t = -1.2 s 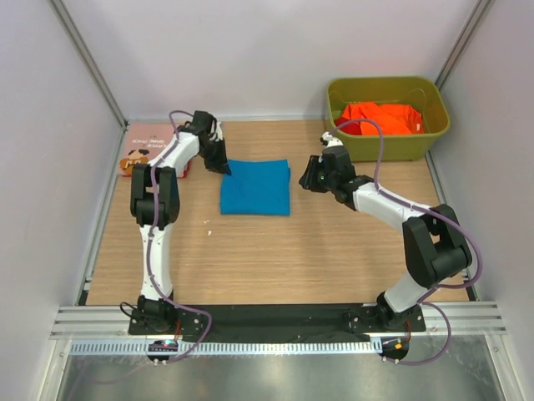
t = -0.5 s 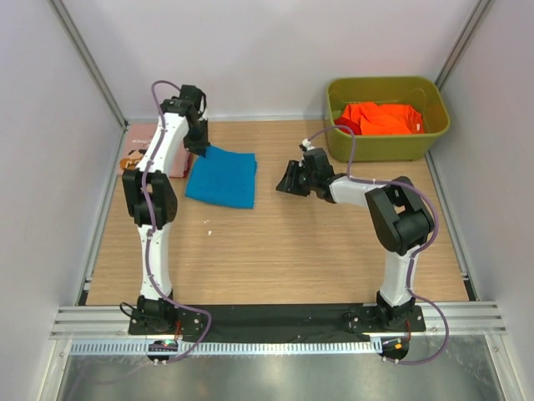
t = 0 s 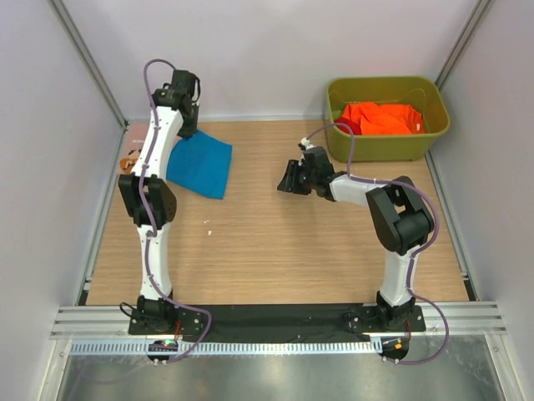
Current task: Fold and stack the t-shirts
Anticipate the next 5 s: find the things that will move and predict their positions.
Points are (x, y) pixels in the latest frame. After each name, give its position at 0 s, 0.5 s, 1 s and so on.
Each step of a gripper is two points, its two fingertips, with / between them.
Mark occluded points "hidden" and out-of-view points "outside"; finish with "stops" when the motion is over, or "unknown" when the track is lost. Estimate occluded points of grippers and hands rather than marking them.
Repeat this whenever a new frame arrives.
folded blue t-shirt: (199, 165) (181, 155) (167, 144) (162, 144) (159, 146) stops
robot's left gripper: (187, 137)/(187, 137) (169, 127)/(169, 127) (142, 110)/(142, 110) (139, 129)/(139, 129) (126, 134)/(143, 135) (164, 134)/(182, 134) (180, 158)/(198, 161) (172, 155)/(188, 160) (171, 148)/(178, 151) (171, 150)/(178, 152) (187, 156)/(197, 159)

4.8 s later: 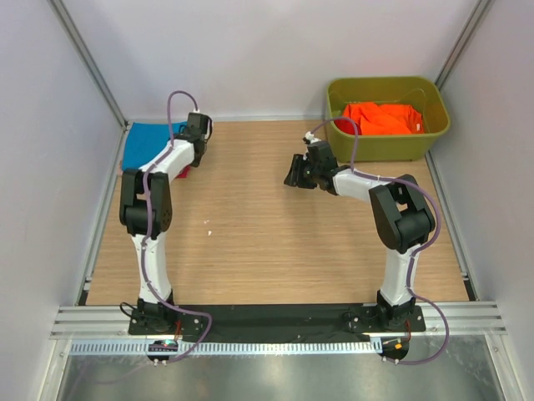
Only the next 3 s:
robot's left gripper: (179, 159)/(188, 162) (185, 147)/(188, 147) (188, 163)/(190, 163) (222, 149)/(230, 149) (247, 181)/(271, 186) (243, 182)/(267, 187) (241, 184)/(264, 189)
robot's right gripper: (285, 181)/(294, 182) (286, 181)/(295, 182) (286, 181)/(295, 182) (289, 159)/(313, 162) (319, 175)/(345, 180) (325, 186)/(352, 192) (328, 187)/(354, 193)

